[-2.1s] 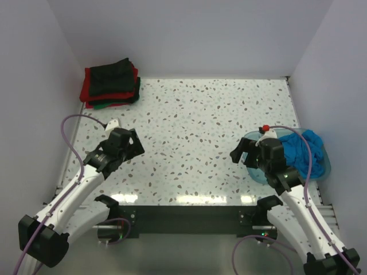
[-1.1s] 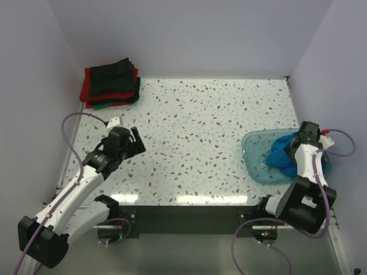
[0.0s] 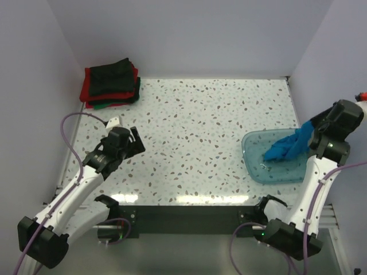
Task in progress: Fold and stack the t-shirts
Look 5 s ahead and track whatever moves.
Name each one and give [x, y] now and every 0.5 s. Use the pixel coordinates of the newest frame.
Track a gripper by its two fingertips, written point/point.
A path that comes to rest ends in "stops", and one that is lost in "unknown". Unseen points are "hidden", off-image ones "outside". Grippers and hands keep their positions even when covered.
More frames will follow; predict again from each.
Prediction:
blue t-shirt: [296, 142] [245, 113] [189, 117] [188, 126] [204, 136] [205, 134] [196, 123] [172, 109] [151, 149] [167, 153] [169, 160]
robot's left gripper: [123, 151]/[142, 144] [124, 149]/[143, 142] [120, 149]/[138, 139] [130, 154]/[147, 146] [152, 158]/[166, 153] [162, 149]/[163, 148] [144, 112]/[144, 112] [72, 75]/[72, 75] [30, 92]/[30, 92] [122, 104]/[141, 100] [116, 113]/[136, 107]
robot's right gripper: [321, 115]/[321, 115] [216, 38]/[216, 38] [147, 55]/[147, 55] [191, 73]/[191, 73] [232, 114]/[232, 114] [235, 110]/[235, 110] [242, 100]/[242, 100] [266, 84]/[266, 84] [271, 101]/[271, 101] [225, 100]/[230, 101] [209, 104]/[228, 105]

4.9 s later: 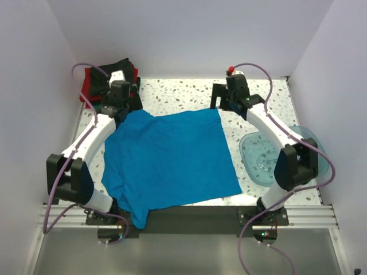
blue t-shirt: [169, 160] [169, 160] [171, 158] [179, 143] [181, 135] [181, 132] [183, 131] [183, 131] [182, 131] [180, 133] [179, 133]
robot's left gripper: [117, 108]/[136, 103] [117, 135]/[134, 129] [126, 129]/[143, 124] [140, 109]/[156, 106] [147, 98]/[163, 97] [131, 109]/[151, 104] [120, 170]/[134, 160] [128, 167]/[129, 167] [118, 165]/[118, 165] [103, 172]/[118, 159] [116, 183]/[130, 168]
robot's right gripper: [211, 104]/[230, 106] [188, 123]/[205, 121] [196, 118]/[213, 117] [211, 106]/[227, 108] [215, 98]/[231, 101] [199, 106]/[218, 103] [204, 154]/[223, 152] [207, 155]/[226, 155] [213, 161]/[233, 160] [215, 162]/[234, 161] [214, 155]/[234, 156]

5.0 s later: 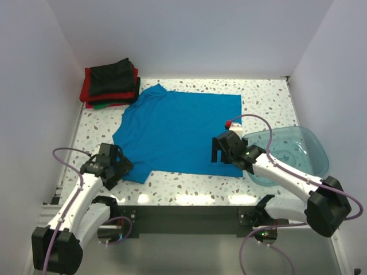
blue t-shirt: [179, 133] [179, 133] [179, 133] [179, 133] [179, 133] [179, 133] [179, 131] [179, 128] [180, 122] stops
robot's left gripper: [118, 183]/[131, 168] [127, 183]/[131, 178] [128, 177]/[128, 177] [128, 176]/[128, 176] [128, 175]/[128, 175] [128, 174]/[128, 174] [129, 165]/[129, 165] [132, 145]/[132, 145] [136, 125]/[136, 125] [132, 114]/[146, 103] [134, 125]/[150, 116]
robot's right gripper: [214, 156]/[234, 156] [218, 158]/[238, 159] [223, 167]/[243, 170] [222, 167]/[238, 172] [222, 168]/[237, 174] [227, 171]/[234, 173] [231, 169]/[231, 169] [231, 148]/[231, 148] [233, 134]/[233, 134] [225, 120]/[241, 123] [204, 132]/[223, 132]

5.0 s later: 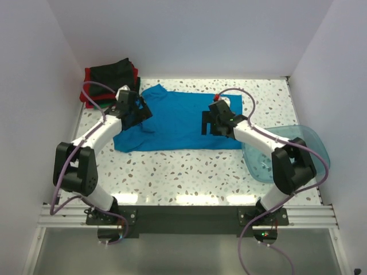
blue t-shirt: [179, 121] [179, 121] [179, 121] [179, 121] [179, 121] [178, 126] [169, 150] [173, 158] stops
robot's left gripper: [134, 124]/[150, 115] [141, 128]/[149, 123] [149, 120]/[149, 120] [145, 121]/[160, 114] [140, 126]/[157, 119] [133, 143]/[147, 134] [118, 177]/[132, 163] [118, 184]/[133, 170] [122, 135]/[137, 122] [137, 110]/[152, 103] [139, 109]/[149, 104]
robot's right gripper: [205, 131]/[224, 131] [207, 139]/[225, 139] [208, 142]/[226, 142] [208, 142]/[226, 142] [208, 140]/[226, 140] [206, 147]/[224, 147] [203, 173]/[221, 172] [208, 184]/[226, 185] [204, 143]/[225, 144] [214, 126]/[233, 129] [218, 127]/[237, 130]

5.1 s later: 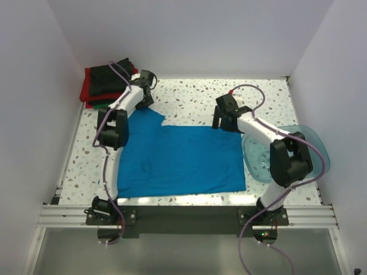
blue t-shirt: [173, 158] [173, 158] [173, 159] [173, 159] [173, 159] [173, 160] [173, 163] [173, 168] [173, 171] stops
robot's left gripper: [140, 108]/[147, 105] [141, 112]/[141, 112] [140, 117]/[140, 117] [136, 123]/[136, 123] [136, 124]/[136, 124] [134, 122]/[134, 122] [129, 140]/[129, 140] [123, 158]/[123, 158] [119, 168]/[119, 168] [113, 180]/[122, 171] [119, 170]/[135, 157]
robot's right gripper: [219, 127]/[237, 130] [216, 122]/[234, 126] [219, 124]/[229, 127] [225, 130]/[229, 131] [226, 130]/[230, 131] [227, 129]/[227, 129] [226, 134]/[226, 134] [230, 142]/[230, 142] [233, 148]/[233, 148] [231, 161]/[236, 163] [209, 158]/[228, 160]

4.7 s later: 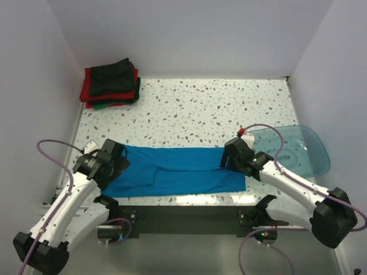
blue t-shirt: [173, 171] [173, 171] [169, 169] [165, 167] [176, 161] [185, 149] [185, 141] stops
robot's left gripper: [109, 182]/[124, 166] [129, 163]/[145, 151] [125, 164]/[139, 151] [124, 160]/[138, 147] [145, 133]/[161, 126] [194, 101]/[206, 95] [190, 97]/[202, 88] [175, 97]/[190, 89] [147, 174]/[164, 168] [155, 189]/[166, 183] [163, 191]/[163, 191]
robot's right gripper: [223, 162]/[238, 166] [198, 151]/[217, 151] [214, 159]/[233, 162] [206, 158]/[224, 159] [198, 173]/[215, 171] [173, 198]/[189, 193] [179, 193]/[196, 188] [195, 179]/[214, 178] [198, 190]/[216, 189] [196, 193]/[210, 193] [200, 193]/[207, 194]

